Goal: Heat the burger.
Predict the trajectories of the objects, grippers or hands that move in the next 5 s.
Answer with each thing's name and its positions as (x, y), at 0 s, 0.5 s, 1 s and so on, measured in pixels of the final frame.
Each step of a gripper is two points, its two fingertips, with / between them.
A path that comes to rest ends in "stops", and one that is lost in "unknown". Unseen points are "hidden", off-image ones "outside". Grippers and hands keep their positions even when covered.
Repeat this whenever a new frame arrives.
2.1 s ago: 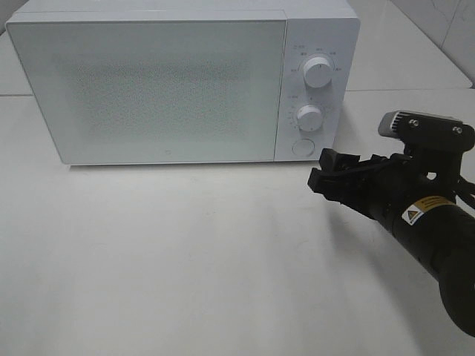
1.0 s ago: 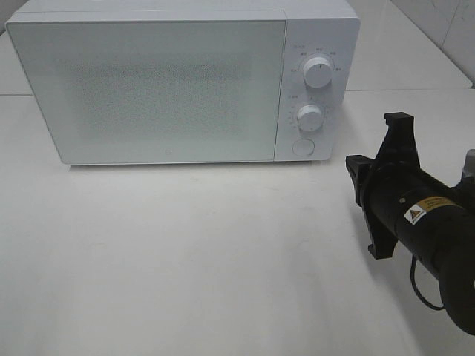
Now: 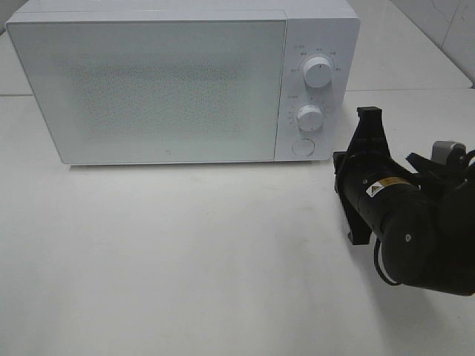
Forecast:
white microwave door: (157, 90) (157, 90) (157, 90) (157, 90) (157, 90) (157, 90) (138, 119) (117, 146) (101, 156) stops
right gripper: (337, 154)/(337, 160) (317, 153)/(317, 159) (301, 150)/(301, 156) (304, 145)/(304, 151) (301, 143)/(301, 149) (301, 143)/(301, 149) (300, 142)/(300, 148) (299, 141)/(299, 147) (303, 139)/(303, 145) (299, 146)/(300, 152) (286, 159)/(289, 164)

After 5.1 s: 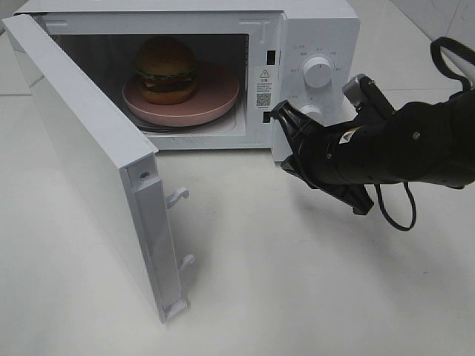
right gripper: (283, 162)/(286, 167) (284, 194)/(290, 193) (291, 216)/(297, 214) (322, 233)/(322, 229) (338, 234)/(333, 231) (343, 234)/(340, 230) (312, 201)/(309, 198) (281, 169)/(278, 166) (249, 147)/(246, 144) (235, 146)/(231, 136) (221, 145)/(215, 128)

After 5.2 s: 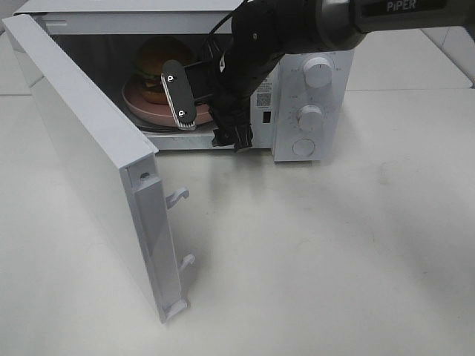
pink plate: (181, 94) (181, 94) (181, 94) (181, 94) (180, 92) (177, 98) (172, 106) (168, 112) (171, 110) (183, 116) (202, 124)
burger: (166, 70) (166, 70) (166, 70) (166, 70) (167, 69) (163, 76) (156, 85) (149, 92) (150, 89) (160, 91) (179, 96)
right gripper: (215, 145)/(209, 125) (212, 137)/(206, 117) (208, 129)/(203, 110) (205, 122)/(200, 102) (204, 117)/(200, 106) (203, 122)/(200, 114) (204, 129)/(201, 122) (205, 133)/(202, 127) (213, 132)/(210, 125) (227, 137)/(223, 131) (245, 149)/(240, 142)

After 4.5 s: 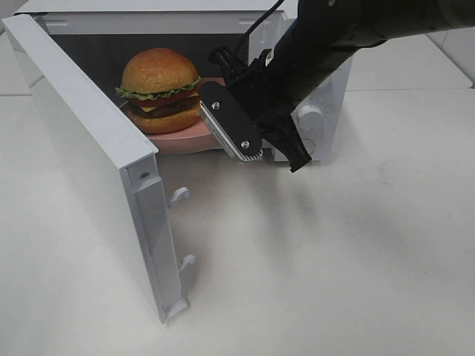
pink plate: (183, 116) (202, 124) (221, 132) (244, 143) (272, 152) (326, 152) (395, 155) (456, 150) (474, 130) hidden hidden
burger: (160, 91) (179, 96) (199, 102) (219, 109) (244, 114) (297, 109) (371, 110) (444, 110) hidden hidden hidden
right gripper: (227, 137)/(223, 131) (245, 149)/(240, 142) (263, 160)/(257, 154) (292, 185)/(283, 174) (324, 207)/(314, 191) (376, 212)/(367, 195) (435, 206)/(429, 191) (474, 197)/(474, 182) outside outside (474, 211)/(474, 200)

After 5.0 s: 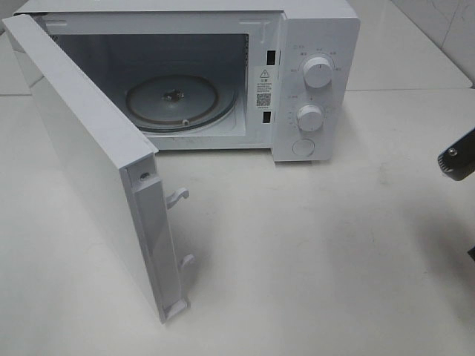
right gripper: (474, 211)/(474, 200) (474, 245)/(474, 234) (472, 252)/(473, 239) (470, 260)/(472, 245) (458, 252)/(467, 237) (445, 241)/(461, 226) (468, 238)/(472, 222) outside outside outside outside

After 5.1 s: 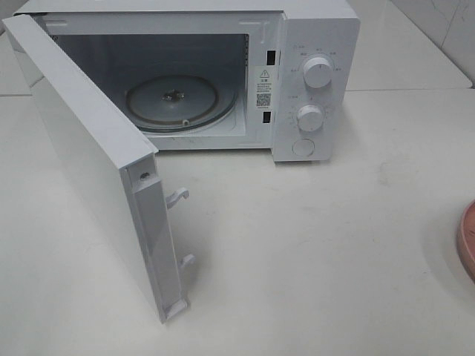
white microwave door: (101, 156) (101, 156) (101, 156) (101, 156) (101, 156) (101, 156) (101, 156) (103, 155) (112, 148) (121, 141) (127, 137)

